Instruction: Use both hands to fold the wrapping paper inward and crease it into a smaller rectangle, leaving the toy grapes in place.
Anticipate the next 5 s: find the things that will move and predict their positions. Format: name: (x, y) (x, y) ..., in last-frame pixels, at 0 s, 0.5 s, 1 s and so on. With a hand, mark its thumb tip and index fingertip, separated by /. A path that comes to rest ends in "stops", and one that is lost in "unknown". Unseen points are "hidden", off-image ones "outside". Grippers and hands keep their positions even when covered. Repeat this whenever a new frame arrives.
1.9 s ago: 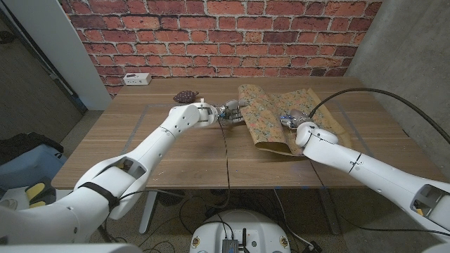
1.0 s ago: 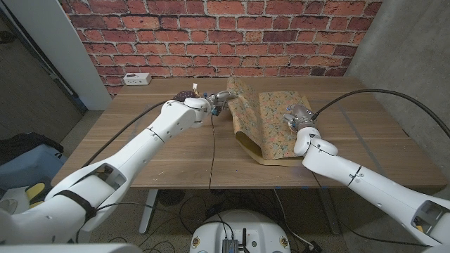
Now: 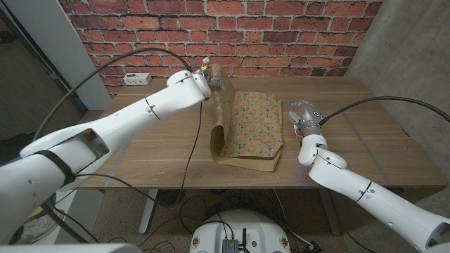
floral wrapping paper: (246, 124) (238, 121) (237, 123) (238, 124) (241, 123) stops
left robot hand: (222, 85)/(224, 84) (221, 79)/(218, 75) (228, 78)/(223, 74) (236, 83)/(235, 78) (247, 90)/(248, 85) (258, 99)/(256, 89) (266, 100)/(266, 91) (257, 95)/(271, 91) (253, 90)/(262, 87) (249, 92)/(258, 89) (246, 94)/(254, 91)
right robot hand: (290, 112)/(292, 104) (291, 111)/(294, 102) (292, 110)/(295, 102) (292, 110)/(295, 102) (293, 110)/(296, 102) (293, 110)/(296, 102) (292, 109)/(295, 102) (289, 109)/(291, 101) (281, 108)/(282, 102) (274, 110)/(274, 103) (267, 111)/(266, 105)

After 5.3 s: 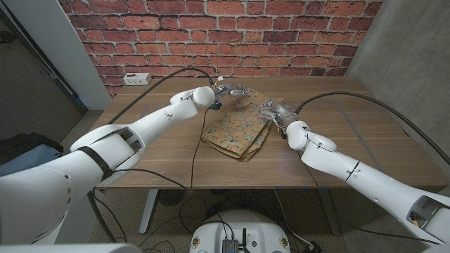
floral wrapping paper: (243, 125) (244, 125) (245, 125) (236, 122) (229, 121) stops
left robot hand: (245, 95)/(251, 92) (242, 99)/(249, 95) (240, 100)/(247, 96) (231, 102)/(236, 98) (235, 94)/(238, 88) (236, 90)/(235, 83) (237, 87)/(231, 78) (234, 89)/(227, 82) (231, 94)/(223, 87) (227, 98)/(219, 92) (227, 104)/(220, 99)
right robot hand: (263, 112)/(262, 105) (260, 114)/(260, 108) (259, 115)/(259, 110) (260, 117)/(262, 113) (261, 119)/(262, 115) (257, 116)/(257, 109) (253, 112)/(252, 104) (249, 113)/(247, 105) (246, 115)/(243, 107) (242, 116)/(239, 109) (241, 117)/(238, 108)

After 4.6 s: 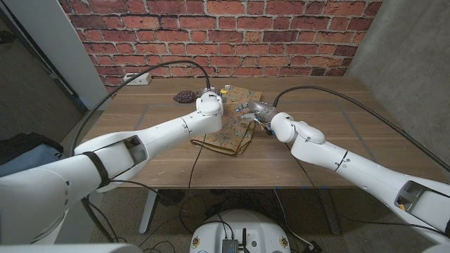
floral wrapping paper: (229, 121) (229, 121) (229, 120) (236, 120) (236, 120) (236, 120) (236, 120) (236, 118) (238, 117) stops
left robot hand: (226, 99)/(219, 93) (227, 105)/(220, 100) (227, 108)/(220, 105) (235, 100)/(229, 110) (234, 103)/(226, 114) (232, 107)/(223, 119) (230, 112)/(220, 127) (228, 115)/(220, 131) (230, 111)/(224, 126) (233, 104)/(229, 120) (234, 97)/(231, 110)
right robot hand: (241, 117)/(238, 109) (241, 117)/(238, 108) (241, 117)/(239, 108) (243, 117)/(239, 108) (243, 117)/(239, 108) (243, 117)/(239, 108) (242, 116)/(239, 107) (242, 115)/(239, 107) (243, 115)/(240, 106) (243, 114)/(241, 105) (247, 112)/(244, 102)

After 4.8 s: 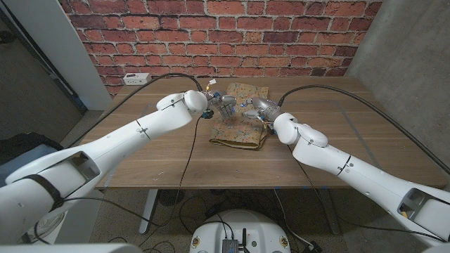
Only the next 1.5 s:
left robot hand: (235, 100)/(231, 117) (232, 93)/(230, 100) (229, 85)/(229, 84) (227, 79)/(228, 71)
right robot hand: (244, 114)/(241, 105) (251, 108)/(248, 99) (257, 103)/(255, 93) (262, 98)/(261, 88)

